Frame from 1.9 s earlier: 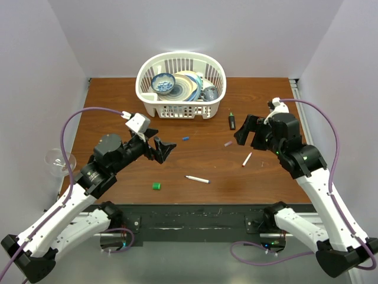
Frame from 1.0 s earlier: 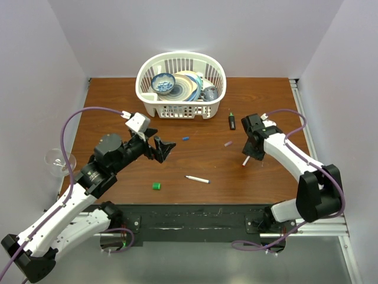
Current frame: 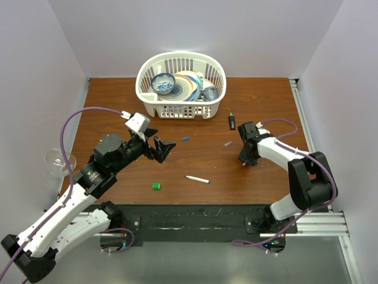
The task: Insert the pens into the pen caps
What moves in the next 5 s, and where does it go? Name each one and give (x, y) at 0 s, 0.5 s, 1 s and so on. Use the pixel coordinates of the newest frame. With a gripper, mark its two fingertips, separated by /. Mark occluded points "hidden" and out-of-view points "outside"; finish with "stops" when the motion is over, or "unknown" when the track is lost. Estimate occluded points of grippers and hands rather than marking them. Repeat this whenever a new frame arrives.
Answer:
thin white pen with red tip: (247, 159) (240, 156) (216, 149) (206, 150) (202, 150) (203, 149) (203, 149) (207, 149) (216, 150) (223, 152) (227, 154)
robot's left gripper: (157, 130)/(175, 142) (161, 133)/(177, 142) (183, 138)/(195, 141) (196, 136)/(205, 138) (200, 142)/(203, 143) (203, 144)/(203, 144) (204, 144)/(204, 144) (175, 133)/(188, 131) (134, 135)/(149, 137) (126, 143)/(141, 145) (126, 150)/(140, 151)
robot's right gripper: (244, 161)/(248, 163) (238, 159)/(238, 159) (213, 150)/(213, 150) (205, 153)/(205, 153) (202, 153)/(202, 153) (198, 154)/(201, 153) (200, 156)/(200, 156) (204, 155)/(204, 155) (213, 157)/(213, 157) (220, 160)/(220, 160) (223, 161)/(224, 161)

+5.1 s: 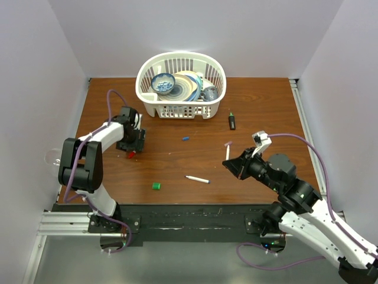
thin white pen with red tip: (227, 154) (229, 156) (230, 157) (229, 157) (212, 154) (193, 153) (186, 154) stops
red pen cap: (132, 154) (133, 155) (133, 155) (137, 153) (171, 135) (181, 130) (180, 133) (182, 136) (182, 137) (183, 139) (184, 140)
robot's left gripper: (126, 150)/(140, 152) (132, 154)/(140, 154) (132, 154)/(138, 154) (134, 154)/(134, 154) (173, 133)/(174, 133) (181, 128)/(181, 128) (180, 132)/(180, 132) (182, 134)/(182, 134) (183, 135)/(183, 135) (183, 136)/(183, 136) (185, 141)/(185, 141)
robot's right gripper: (224, 162)/(224, 161) (226, 163)/(226, 163) (226, 164)/(227, 164) (227, 164)/(227, 164) (209, 162)/(210, 162) (189, 164)/(189, 164) (184, 163)/(184, 163) (183, 162)/(183, 162) (183, 163)/(183, 162) (183, 162)/(183, 162) (186, 161)/(187, 161)

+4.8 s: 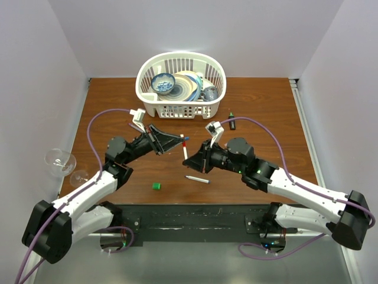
thin white pen with red tip: (185, 153) (188, 153) (191, 152) (193, 153) (196, 150) (196, 149) (190, 153) (170, 155) (169, 160) (168, 164) (167, 164)
red pen cap: (183, 140) (184, 141) (187, 141) (189, 142) (191, 139) (194, 138) (191, 140) (171, 144) (169, 149) (168, 154) (167, 154)
robot's left gripper: (184, 139)/(184, 139) (186, 142)/(186, 143) (190, 142)/(190, 142) (191, 143)/(191, 143) (195, 141)/(195, 141) (196, 137)/(196, 137) (191, 139)/(191, 139) (171, 143)/(171, 143) (169, 150)/(170, 150) (165, 152)/(171, 152) (157, 139)/(170, 137)
robot's right gripper: (184, 161)/(184, 161) (189, 160)/(189, 160) (194, 158)/(194, 157) (195, 158)/(195, 158) (197, 154)/(197, 154) (199, 151)/(199, 151) (202, 149)/(210, 143) (209, 153)/(223, 147) (212, 156)/(226, 151) (212, 159)/(227, 154) (208, 166)/(221, 162)

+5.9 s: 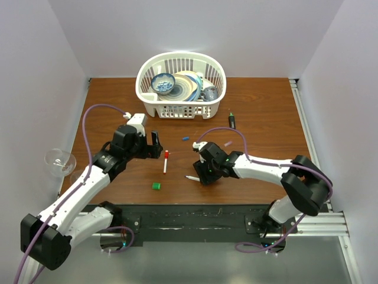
white marker with blue tip: (197, 179) hidden (190, 167) (187, 166) (186, 164) (188, 163) (197, 160) (211, 155) (214, 154) (218, 154) (220, 153)
robot's left gripper: (142, 146)/(161, 148) (146, 148)/(164, 149) (165, 157)/(178, 156) (180, 162)/(190, 161) (190, 159)/(191, 158) (191, 159)/(191, 159) (180, 135)/(191, 136) (184, 131)/(184, 131) (185, 130)/(185, 130) (187, 130)/(187, 130) (185, 136)/(185, 136)
robot's right gripper: (201, 182)/(209, 177) (204, 182)/(205, 182) (196, 177)/(196, 177) (189, 173)/(189, 172) (185, 173)/(188, 172) (183, 172)/(183, 172) (196, 169)/(197, 168) (206, 164)/(208, 164) (212, 163)/(214, 163) stops

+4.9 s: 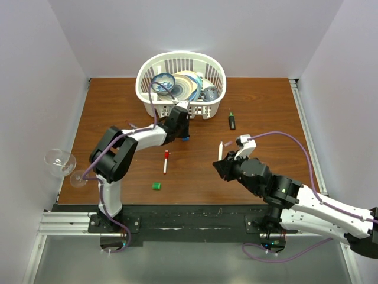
white marker with blue tip: (220, 153) (221, 153) (222, 153) (223, 154) (226, 154) (227, 154) (229, 154) (230, 154) (233, 155) (232, 156) (215, 158)
blue pen cap: (185, 138) (183, 151) (181, 162) (179, 169) (178, 171) (178, 171) (178, 172) (178, 172) (176, 174) (177, 170) (181, 154)
robot's left gripper: (187, 132)/(187, 132) (184, 139)/(184, 139) (184, 144)/(184, 144) (172, 147)/(180, 142) (170, 169)/(176, 162) (174, 173)/(179, 166) (173, 175)/(178, 169) (174, 175)/(178, 170) (174, 174)/(176, 173) (175, 170)/(176, 169) (178, 143)/(179, 143)
robot's right gripper: (215, 163)/(216, 162) (215, 163)/(217, 162) (216, 163)/(217, 163) (217, 163)/(218, 162) (220, 164)/(222, 164) (220, 164)/(222, 163) (222, 163)/(223, 163) (222, 164)/(224, 163) (224, 164)/(226, 164) (223, 166)/(225, 165) (205, 174)/(206, 173)

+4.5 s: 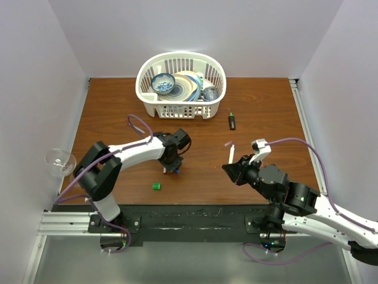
white marker with blue tip: (232, 156) (215, 158) (198, 159) (193, 160) (193, 160) (194, 161) (197, 162) (196, 163) (196, 163) stops
blue pen cap: (177, 170) (181, 154) (185, 137) (187, 136) (189, 141) (193, 146) (196, 149) (194, 149) (193, 149) (191, 150) hidden
robot's left gripper: (175, 170)/(176, 169) (178, 143)/(179, 143) (184, 132)/(185, 131) (188, 136)/(188, 136) (189, 139)/(190, 139) (192, 144)/(193, 145) (196, 149)/(198, 152) (193, 142)/(197, 151) (195, 141)/(198, 149) (195, 142)/(198, 149) (198, 147)/(198, 147)
robot's right gripper: (223, 166)/(225, 165) (205, 174)/(206, 173) (191, 171)/(192, 170) (187, 172)/(188, 171) (187, 171)/(188, 170) (188, 170)/(190, 170) (192, 172)/(193, 171) (190, 173)/(191, 172) (189, 175)/(190, 174) stops

